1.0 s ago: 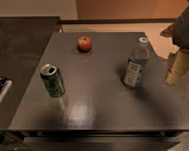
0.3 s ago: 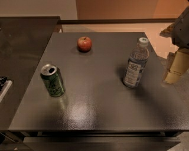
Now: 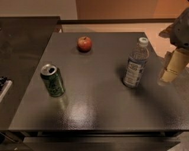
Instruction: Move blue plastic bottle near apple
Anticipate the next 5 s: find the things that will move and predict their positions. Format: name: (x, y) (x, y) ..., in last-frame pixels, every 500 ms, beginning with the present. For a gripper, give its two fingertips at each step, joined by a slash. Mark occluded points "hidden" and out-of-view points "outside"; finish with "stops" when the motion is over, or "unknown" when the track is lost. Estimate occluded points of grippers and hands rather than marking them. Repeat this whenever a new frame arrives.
clear plastic water bottle: (136, 64) (136, 64) (136, 64) (136, 64) (136, 63) (134, 59) (129, 50) (120, 43) (113, 38) (106, 37) (102, 36)
robot gripper: (161, 83)/(159, 35) (152, 82)/(153, 38) (144, 82)/(149, 41) (139, 79)/(144, 43) (135, 72)/(140, 49) (131, 63)/(136, 51) (126, 53)/(131, 42) (117, 46)/(122, 36) (109, 41)/(114, 32) (103, 40)/(107, 30) (99, 39)/(104, 30)

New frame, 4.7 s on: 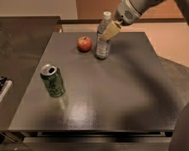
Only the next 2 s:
clear plastic water bottle: (104, 36) (102, 37) (100, 37) stops
robot gripper: (101, 39)/(105, 30) (99, 39)/(103, 30) (96, 40)/(101, 31) (95, 41)/(100, 29) (96, 45)/(99, 25)

